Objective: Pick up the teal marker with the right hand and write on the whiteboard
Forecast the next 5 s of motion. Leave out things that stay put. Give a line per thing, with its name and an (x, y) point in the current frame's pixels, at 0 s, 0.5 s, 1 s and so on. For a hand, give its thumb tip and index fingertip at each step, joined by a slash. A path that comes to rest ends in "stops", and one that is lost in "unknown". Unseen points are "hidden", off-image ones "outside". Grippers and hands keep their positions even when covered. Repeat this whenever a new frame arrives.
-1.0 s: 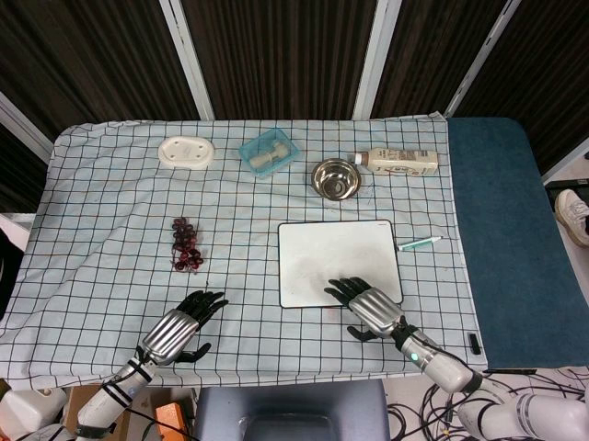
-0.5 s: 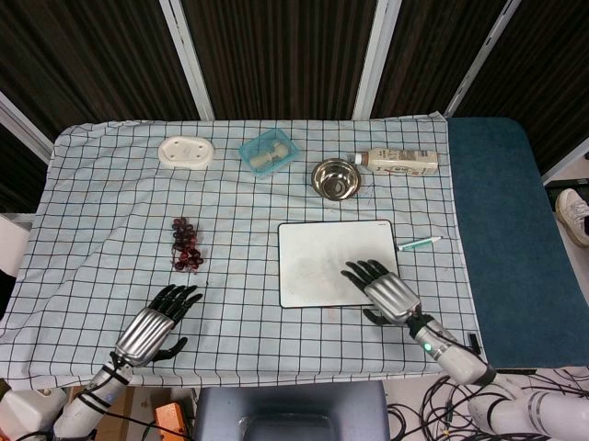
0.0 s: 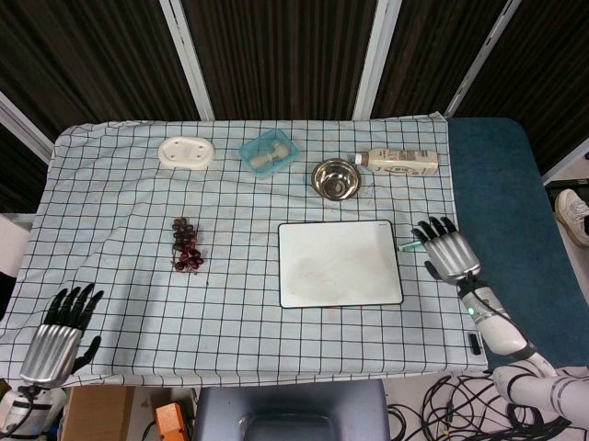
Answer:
teal marker: (420, 243) (420, 243) (420, 243) (420, 244) (420, 246) (421, 248) (420, 249) (415, 247) (376, 249) (348, 252) (345, 253)
left robot hand: (98, 337)/(102, 291) (88, 341)/(87, 295) (89, 341)/(89, 295) (88, 342)/(88, 297) (86, 343)/(85, 297) (84, 343)/(84, 297) (84, 344)/(84, 298) (83, 344)/(82, 298) (81, 344)/(80, 298) stops
right robot hand: (426, 263)/(412, 230) (433, 250)/(426, 225) (422, 251)/(416, 230) (415, 252)/(411, 234) (413, 253)/(409, 237) (412, 254)/(408, 239) (412, 256)/(407, 241) (407, 252)/(404, 238) (368, 250)/(368, 239) (338, 253)/(339, 244) (335, 254)/(337, 244)

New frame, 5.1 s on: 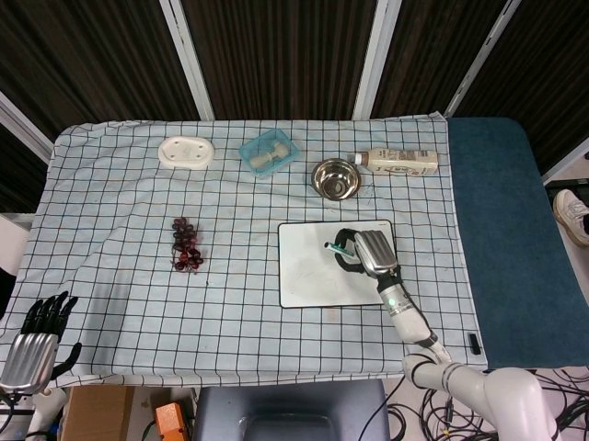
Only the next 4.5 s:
teal marker: (346, 253) (354, 253) (365, 252) (366, 253) (353, 259) (352, 262) (358, 262) (369, 262) (376, 260) (422, 256)
right robot hand: (336, 255)/(338, 244) (345, 254)/(346, 244) (356, 253)/(358, 244) (356, 255)/(358, 245) (344, 261)/(345, 251) (342, 264)/(343, 254) (348, 264)/(349, 254) (359, 264)/(360, 254) (367, 263)/(368, 253) (414, 260)/(414, 248)

